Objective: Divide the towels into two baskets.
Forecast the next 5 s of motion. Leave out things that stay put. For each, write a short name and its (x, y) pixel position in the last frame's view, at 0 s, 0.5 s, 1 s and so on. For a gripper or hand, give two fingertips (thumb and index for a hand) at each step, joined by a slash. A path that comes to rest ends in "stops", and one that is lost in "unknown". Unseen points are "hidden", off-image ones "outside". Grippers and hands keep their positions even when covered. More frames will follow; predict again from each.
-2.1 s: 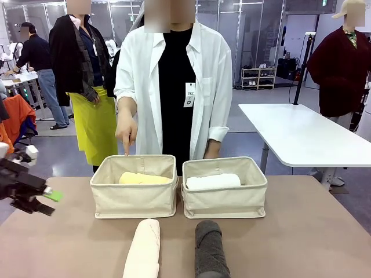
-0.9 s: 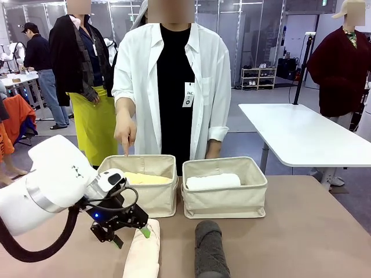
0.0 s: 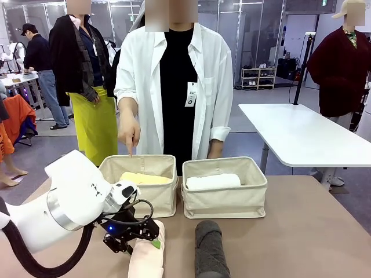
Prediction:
rolled pale pink towel: (148, 254) (148, 254) (131, 243) (103, 221) (90, 211) (89, 202) (102, 193) (119, 185) (136, 177) stops
hand on the left: (135, 145)/(131, 158) (136, 145)/(131, 158) (136, 147)/(131, 160) (137, 148)/(132, 161) (137, 148)/(133, 161) (137, 147)/(132, 160) (135, 149)/(130, 161) (133, 151)/(128, 162) (130, 154)/(126, 163) (131, 157)/(127, 166) (136, 161)/(131, 169)
robot's left gripper: (158, 248)/(140, 255) (155, 248)/(147, 251) (147, 234)/(138, 237) (113, 211)/(108, 208) (100, 211)/(101, 202) (100, 210)/(101, 201) (113, 169)/(115, 160) (139, 161)/(141, 154) (141, 179)/(145, 166) (143, 180)/(148, 163) (142, 176)/(146, 159)

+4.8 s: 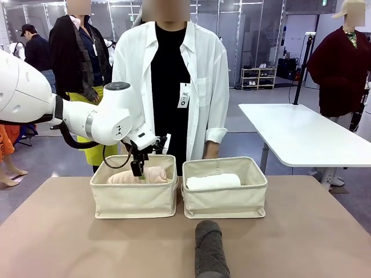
hand on the left: (134, 160)/(130, 169) (139, 162)/(134, 170) (140, 163)/(136, 171) (141, 163)/(137, 171) (143, 163)/(138, 171) (145, 163)/(140, 171) (155, 162)/(151, 171) (157, 162)/(153, 171) (159, 162)/(155, 170) (158, 162)/(153, 171) (145, 163)/(140, 171)
hand on the right: (203, 164)/(207, 173) (206, 163)/(210, 172) (207, 163)/(210, 172) (206, 163)/(209, 171) (205, 163)/(208, 171) (206, 163)/(210, 172) (213, 164)/(216, 173) (217, 156)/(225, 169) (222, 149)/(233, 164) (221, 149)/(232, 165) (215, 148)/(226, 164)
robot's left gripper: (142, 177)/(146, 159) (143, 178)/(148, 161) (144, 177)/(148, 160) (131, 153)/(130, 141) (70, 157)/(78, 159) (8, 184)/(22, 198) outside/(6, 217) stops
robot's right gripper: outside outside outside outside outside outside outside outside outside (347, 211)/(341, 191) (299, 209)/(280, 191)

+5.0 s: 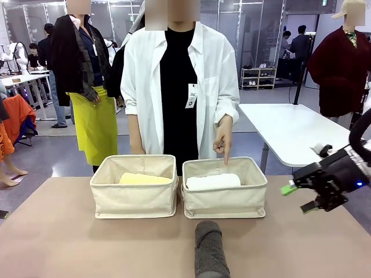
rolled dark gray towel: (210, 254) (210, 254) (210, 254) (209, 254) (205, 255) (204, 255) (207, 254) (234, 233) (253, 208) (278, 212) (260, 202)
robot's right gripper: (299, 209)/(280, 191) (256, 219)/(232, 204) (237, 240)/(211, 227) (225, 250)/(198, 239) (211, 259)/(185, 249) (199, 263)/(194, 262) (204, 260)/(193, 258) (229, 232)/(219, 234) (244, 211)/(243, 219) (266, 221)/(271, 231) (255, 214)/(259, 223)

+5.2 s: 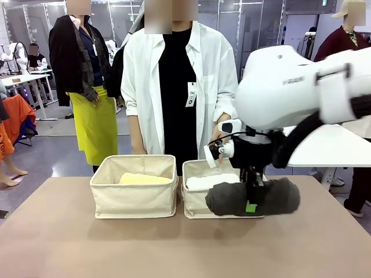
rolled dark gray towel: (253, 198) (240, 171) (227, 161) (220, 167) hidden hidden hidden hidden hidden hidden hidden
hand on the right: (211, 147)/(221, 163) (211, 147)/(221, 162) (212, 147)/(221, 162) (210, 152)/(217, 164) (208, 157)/(214, 167) (206, 160)/(211, 169) (205, 163)/(209, 172) stops
robot's right gripper: (246, 202)/(248, 211) (235, 173)/(237, 179) (224, 162)/(225, 167) (217, 168)/(220, 177) (216, 168)/(218, 177) (218, 166)/(220, 176) (216, 167)/(218, 176) (216, 167)/(218, 176) (230, 156)/(229, 159) (272, 159)/(268, 151) (334, 171)/(336, 157)

